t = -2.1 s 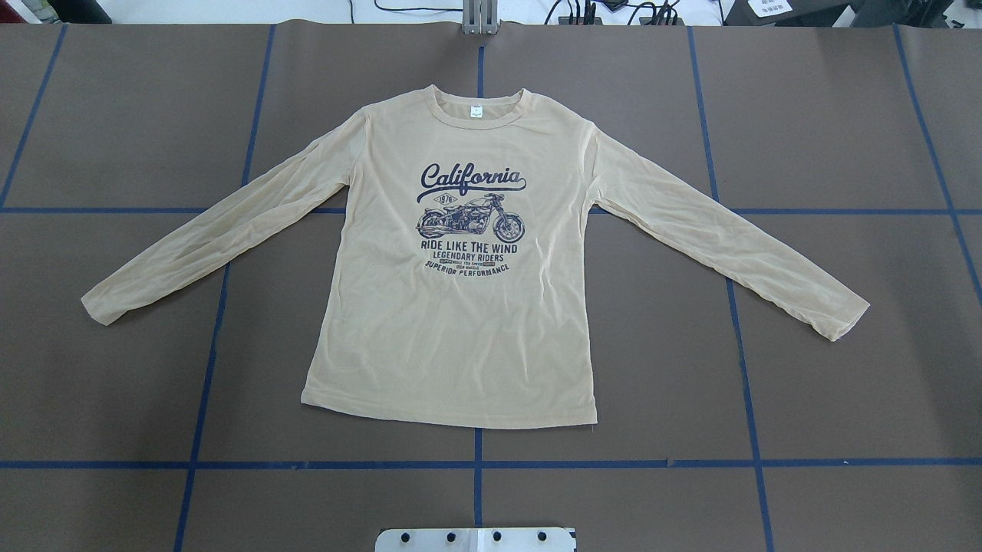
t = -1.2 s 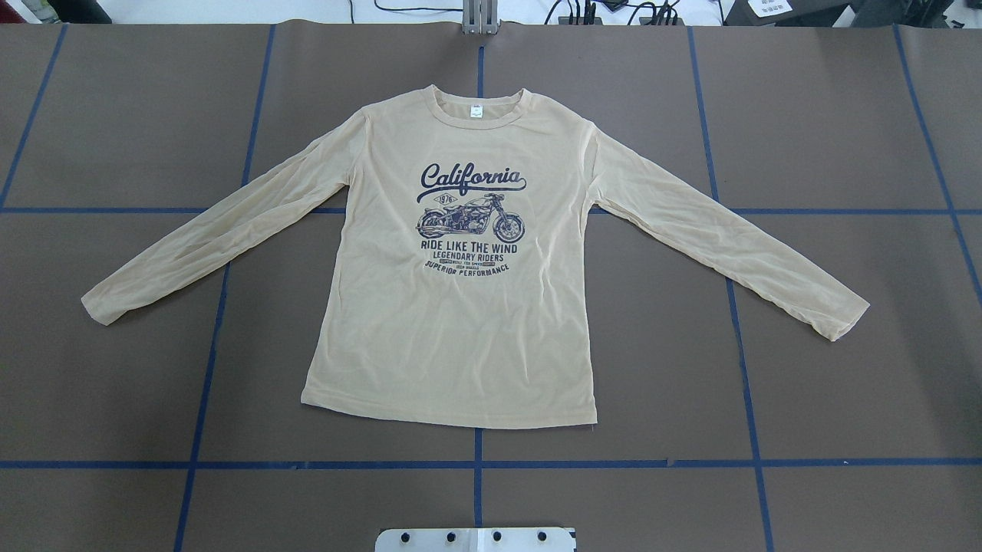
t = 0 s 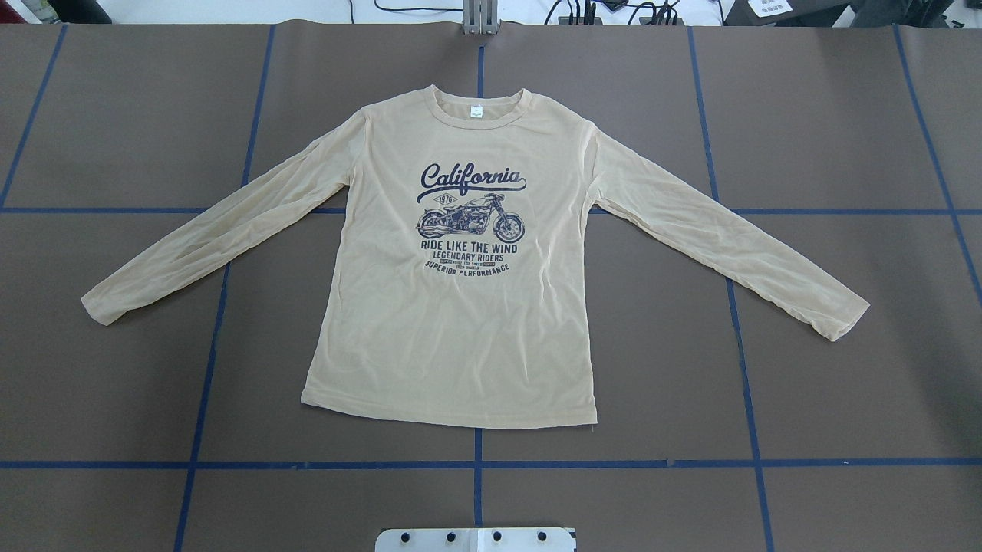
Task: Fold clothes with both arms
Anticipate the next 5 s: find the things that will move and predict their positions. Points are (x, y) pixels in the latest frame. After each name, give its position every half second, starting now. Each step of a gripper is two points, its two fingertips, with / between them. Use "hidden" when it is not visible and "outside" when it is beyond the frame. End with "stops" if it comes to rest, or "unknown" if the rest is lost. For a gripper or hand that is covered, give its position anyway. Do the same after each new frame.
robot's right gripper: outside outside (901, 223)/(953, 215) (859, 275)/(904, 267) (850, 298)/(890, 289) (847, 303)/(881, 294) (848, 303)/(870, 297) (855, 298)/(857, 297) (829, 279)/(831, 278) (733, 208)/(735, 207) (627, 133)/(629, 132)

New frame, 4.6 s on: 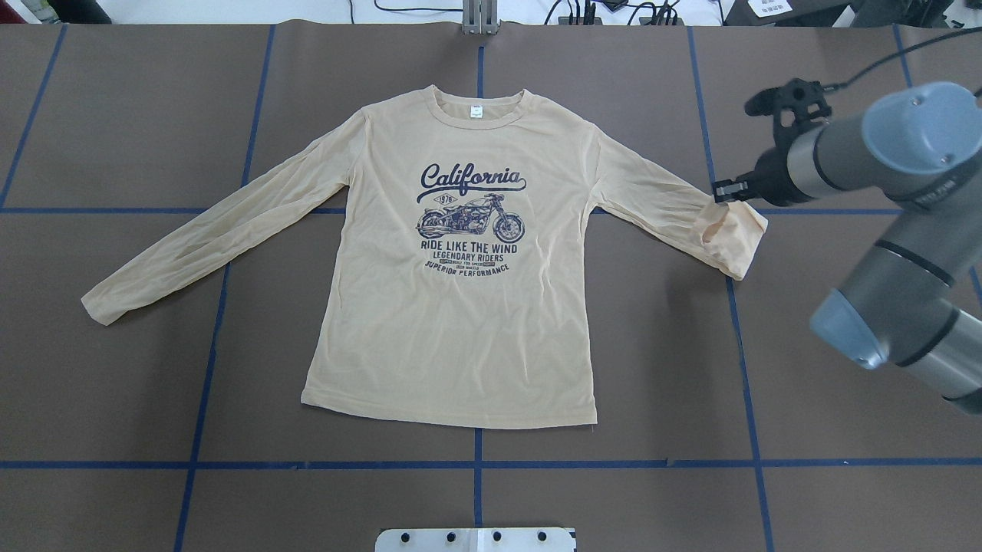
cream long-sleeve shirt: (456, 255) (445, 254) (435, 253) (429, 254) stops
robot's right gripper: (720, 198)/(722, 198) (616, 125)/(618, 125) (518, 85)/(520, 84) (420, 104)/(422, 103) (363, 128)/(366, 128) (349, 134)/(351, 133) (347, 133)/(349, 132) (322, 127)/(348, 126) (306, 101)/(370, 101) (444, 78)/(510, 77) (688, 92)/(752, 81)

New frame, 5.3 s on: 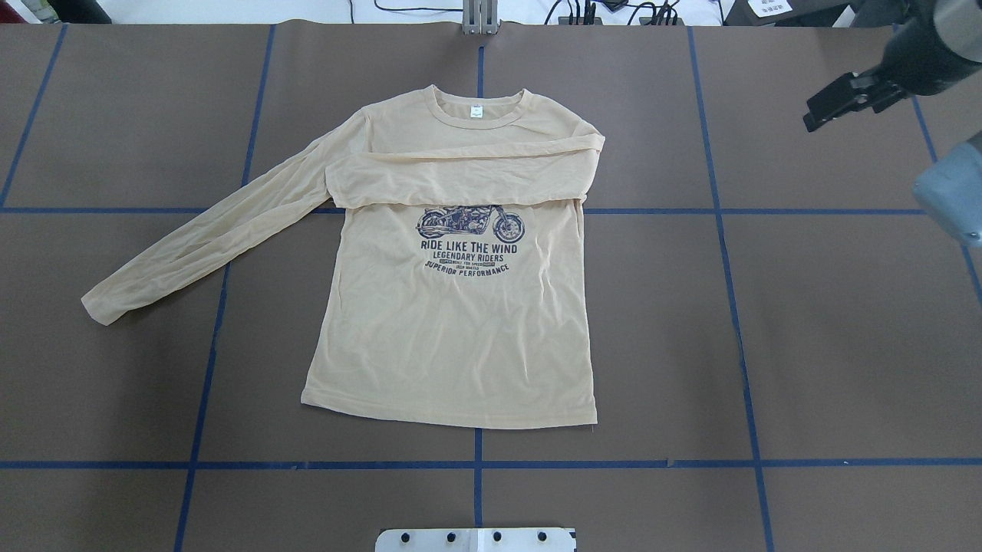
robot's left gripper: outside (12, 202)/(56, 213) (72, 241)/(108, 247) (71, 265)/(97, 269) (76, 278)/(101, 282) (82, 283)/(103, 287) (84, 289)/(103, 293) (88, 291)/(101, 294) (94, 293)/(94, 293) (105, 248)/(105, 248) (148, 160)/(148, 160)
robot's right gripper: (801, 122)/(863, 105) (857, 138)/(918, 118) stops

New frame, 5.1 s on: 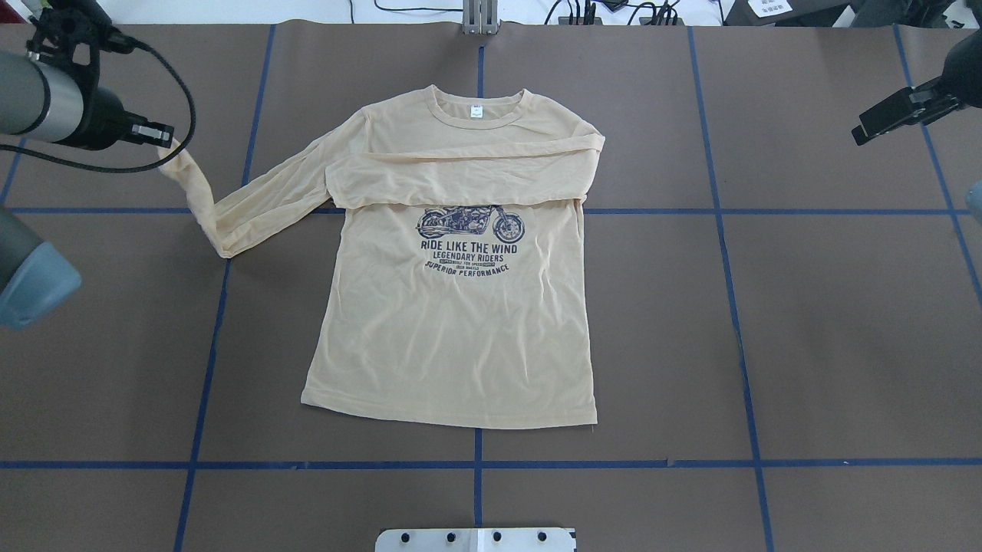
cream long-sleeve shirt: (436, 251) (440, 250) (445, 250) (451, 254) (454, 256) stops
robot's left gripper: (167, 139)/(168, 139) (228, 88)/(229, 88) (296, 57)/(297, 58) (380, 68)/(381, 69) (455, 93)/(455, 93) (495, 80)/(495, 80) (526, 91)/(527, 91) (554, 118)/(554, 118) (570, 124)/(571, 124) (554, 122)/(595, 114) (543, 128)/(601, 120)

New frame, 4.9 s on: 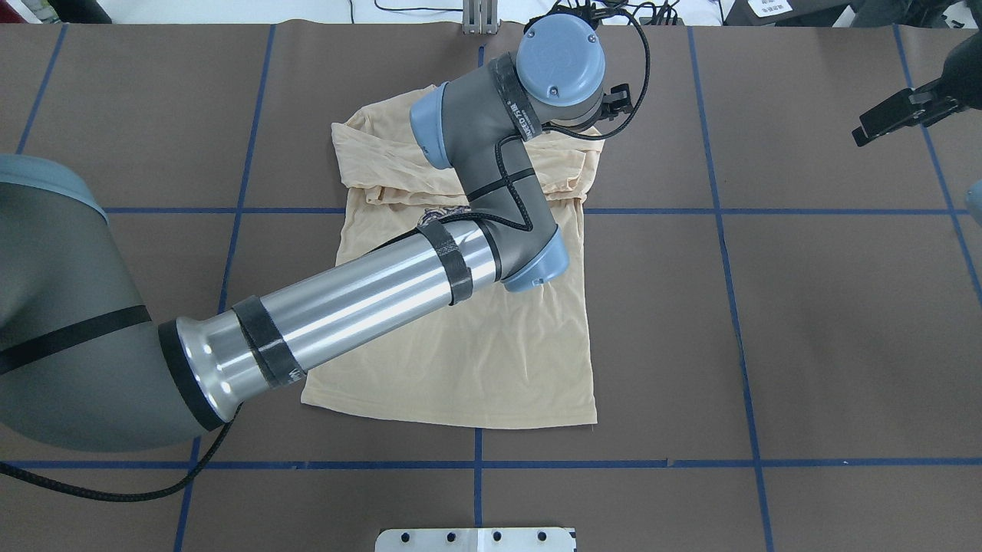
robot's left gripper: (549, 125)/(607, 114) (493, 144)/(553, 145) (376, 175)/(438, 190) (308, 194)/(371, 213) (270, 210)/(333, 228) (232, 241)/(292, 259) (259, 328)/(318, 337) (291, 370)/(342, 376) (305, 372)/(340, 377) (301, 375)/(333, 379) (303, 376)/(331, 379)
robot's right gripper: (859, 139)/(920, 120) (852, 129)/(916, 117) (822, 140)/(889, 133) (745, 192)/(814, 189) (725, 243)/(795, 240) (684, 296)/(754, 294) (650, 350)/(718, 351) (643, 360)/(712, 360) stops

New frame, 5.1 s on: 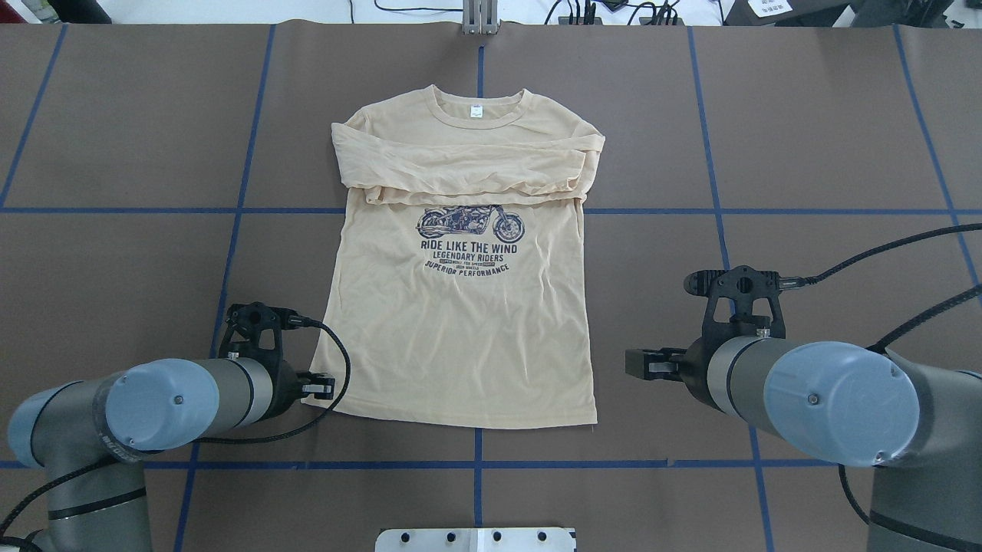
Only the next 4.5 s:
robot's right gripper: (641, 357)/(709, 358) (641, 357)/(709, 358) (641, 356)/(710, 356) (641, 356)/(709, 356) (641, 358)/(709, 358) (610, 381)/(672, 381) (591, 411)/(638, 409) (580, 420)/(617, 419) (587, 415)/(609, 415) (581, 406)/(601, 406)

